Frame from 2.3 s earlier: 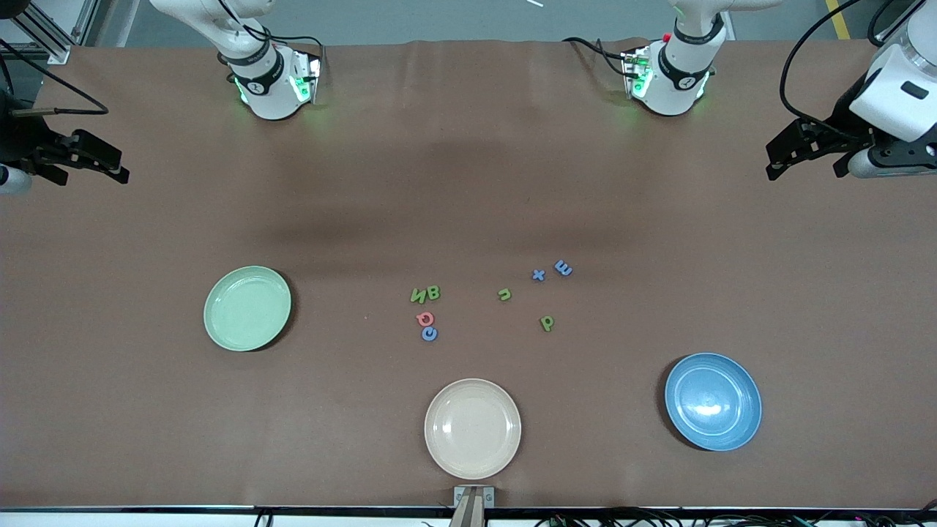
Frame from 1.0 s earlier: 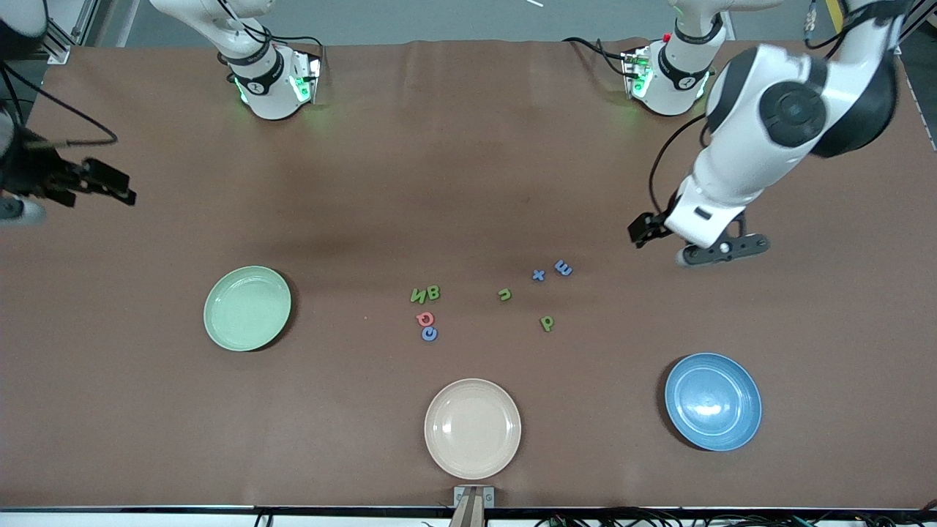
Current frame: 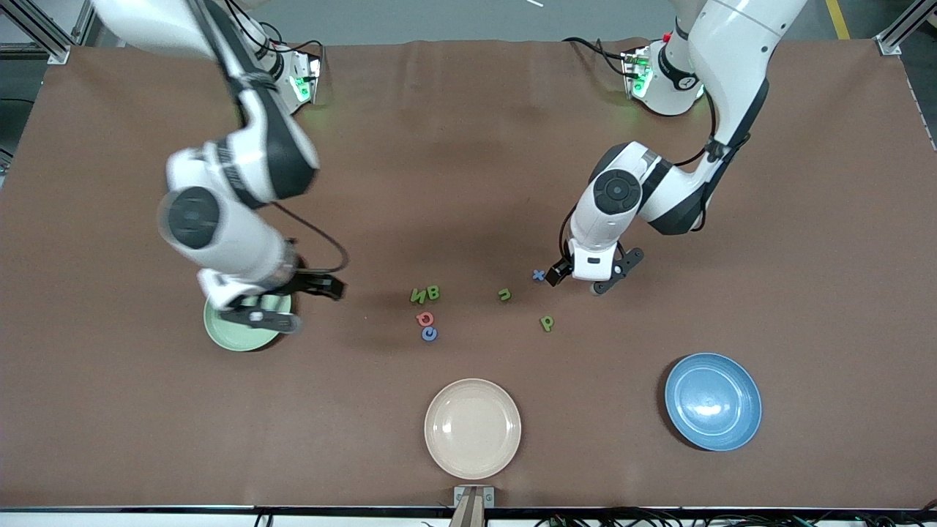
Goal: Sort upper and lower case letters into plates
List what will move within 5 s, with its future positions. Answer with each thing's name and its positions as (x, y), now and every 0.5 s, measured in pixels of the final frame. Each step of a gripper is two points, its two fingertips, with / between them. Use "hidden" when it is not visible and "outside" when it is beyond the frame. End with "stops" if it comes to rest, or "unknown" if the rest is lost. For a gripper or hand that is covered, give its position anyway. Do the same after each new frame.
blue letter G: (429, 334) (429, 334) (429, 334) hidden hidden hidden hidden hidden (255, 291) hidden (255, 291)
robot's left gripper: (555, 280)/(583, 256) (549, 280)/(570, 257) (551, 275)/(568, 257) (559, 274)/(566, 267) (592, 311)/(599, 304) (681, 354)/(690, 349) (715, 376)/(727, 372) (699, 383)/(736, 374) (613, 364)/(649, 349) (553, 337)/(578, 324) (536, 326)/(558, 314)
robot's right gripper: (296, 288)/(339, 296) (376, 308)/(415, 311) (405, 323)/(443, 324) (414, 336)/(445, 336) (416, 336)/(440, 336) (407, 340)/(421, 340) (290, 348)/(305, 345) (229, 309)/(243, 305) (243, 296)/(261, 291) (257, 308)/(296, 302) (361, 307)/(399, 309)

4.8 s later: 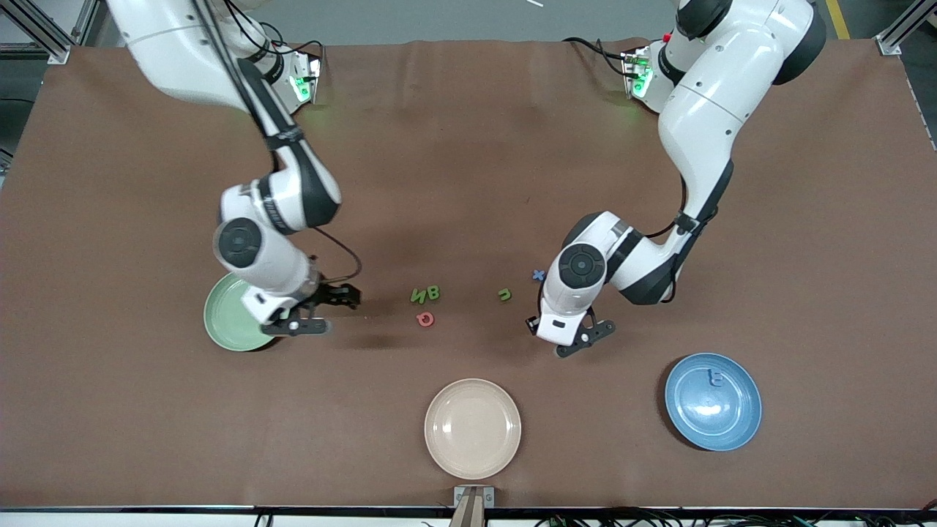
red letter Q: (425, 318) (425, 318) (425, 318) (425, 318) (370, 346) hidden (274, 302) hidden (274, 302) stops
robot's left gripper: (540, 329)/(564, 317) (540, 326)/(556, 318) (566, 344)/(576, 339) (648, 374)/(660, 371) (698, 385)/(711, 384) (669, 380)/(708, 374) (601, 326)/(640, 318) (541, 286)/(578, 287) (525, 271)/(550, 273) (530, 273)/(548, 275) (547, 286)/(558, 286)
robot's right gripper: (315, 307)/(354, 305) (390, 310)/(428, 315) (410, 315)/(440, 319) (417, 319)/(434, 321) (354, 341)/(372, 341) (267, 315)/(286, 313) (267, 298)/(284, 297) (252, 302)/(287, 300) (335, 293)/(374, 298) (386, 294)/(422, 302) (386, 299)/(422, 307)

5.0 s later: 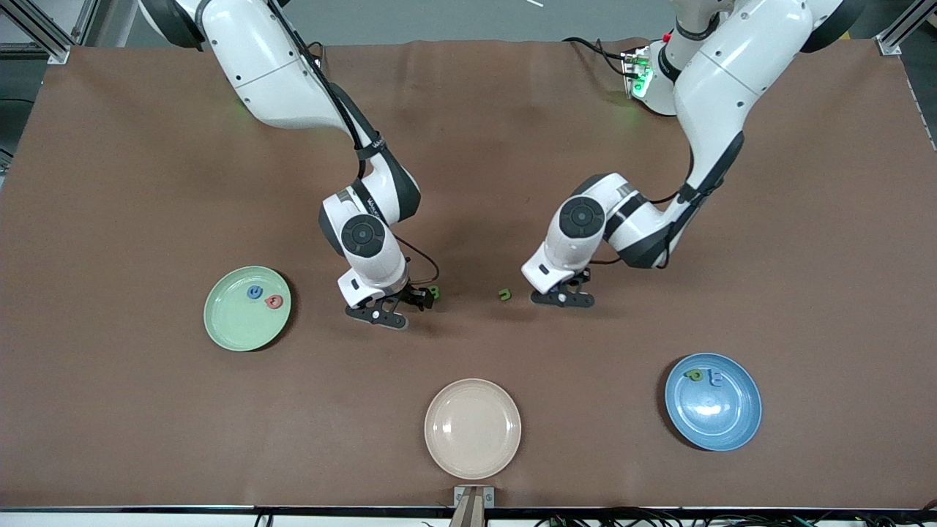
green letter N: hidden hidden (419, 297) (419, 297) hidden (388, 299) (388, 299) hidden (389, 299) (390, 299) (382, 298)
robot's left gripper: (545, 285)/(556, 286) (616, 331)/(628, 332) (707, 360)/(720, 363) (722, 376)/(734, 381) (727, 380)/(757, 391) (669, 359)/(712, 367) (557, 324)/(597, 320) (511, 302)/(543, 289) (483, 298)/(506, 283) (491, 302)/(513, 289) (497, 305)/(511, 296)
robot's right gripper: (386, 299)/(422, 307) (391, 301)/(426, 309) (398, 296)/(433, 302) (403, 295)/(433, 301) (398, 295)/(413, 298) (299, 319)/(300, 319) (306, 316)/(312, 316) (379, 301)/(411, 302) (381, 298)/(407, 306) (385, 293)/(405, 301) (382, 290)/(394, 295)

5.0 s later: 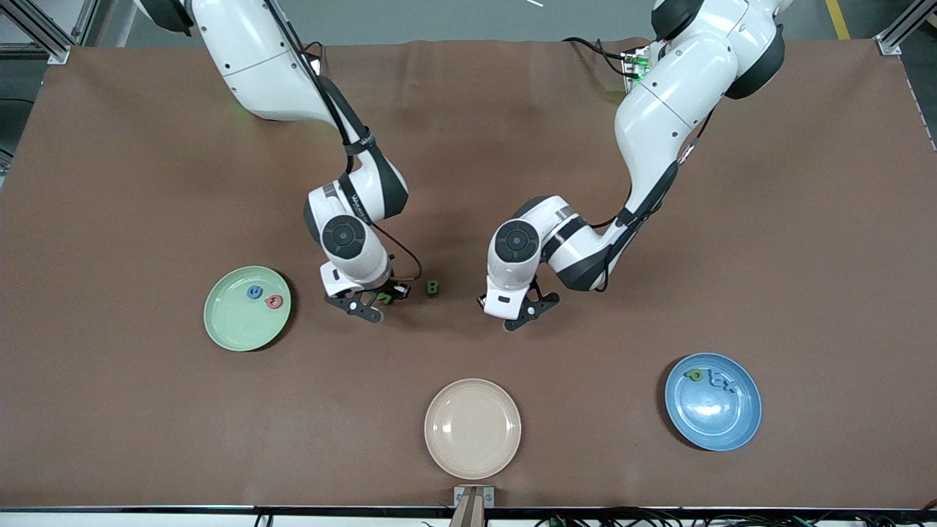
green letter N: (385, 297) (287, 316) (232, 309) (238, 309) (239, 309) (239, 309) (239, 309) hidden hidden hidden hidden
green letter B: (432, 287) (432, 287) (432, 287) (432, 287) hidden hidden hidden hidden hidden (293, 321) (249, 315)
robot's left gripper: (496, 305)/(512, 295) (500, 304)/(509, 298) (523, 318)/(533, 312) (586, 351)/(598, 346) (665, 372)/(677, 369) (709, 384)/(722, 384) (710, 385)/(747, 388) (734, 362)/(787, 364) (751, 315)/(809, 314) (766, 265)/(829, 263) (769, 213)/(834, 211)
robot's right gripper: (383, 289)/(395, 295) (277, 311)/(291, 313) (226, 305)/(240, 303) (228, 309)/(264, 306) (347, 285)/(383, 294) (403, 278)/(437, 291) (419, 282)/(450, 288) (431, 285)/(444, 287) (399, 298)/(410, 299) (289, 316)/(301, 315) (245, 309)/(256, 307)

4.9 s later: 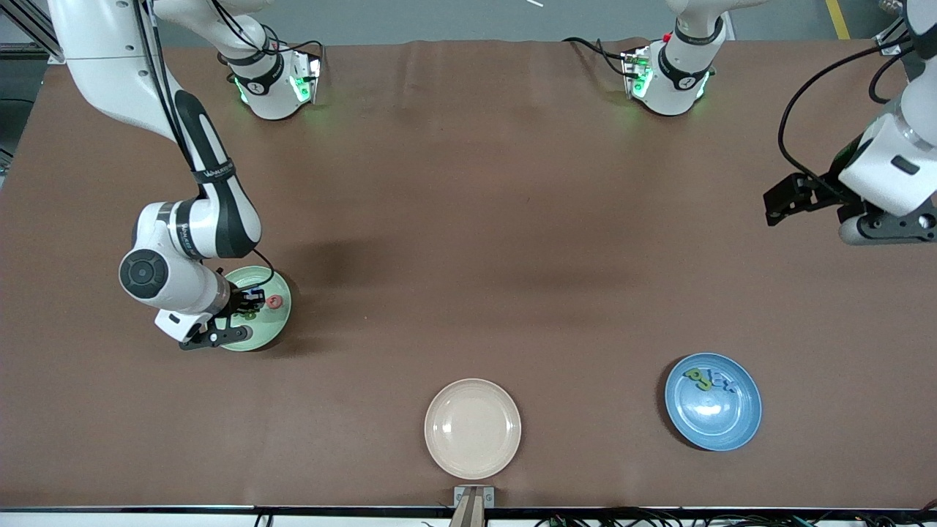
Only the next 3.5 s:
robot's left gripper: (770, 221)/(836, 218) (766, 180)/(828, 177) (762, 178)/(824, 175) (770, 177)/(833, 173) stops
robot's right gripper: (245, 310)/(256, 308) (234, 312)/(262, 307) (176, 295)/(220, 291) (105, 270)/(157, 267) (94, 258)/(146, 257) (76, 250)/(130, 246) (74, 224)/(127, 219) (76, 207)/(130, 201)

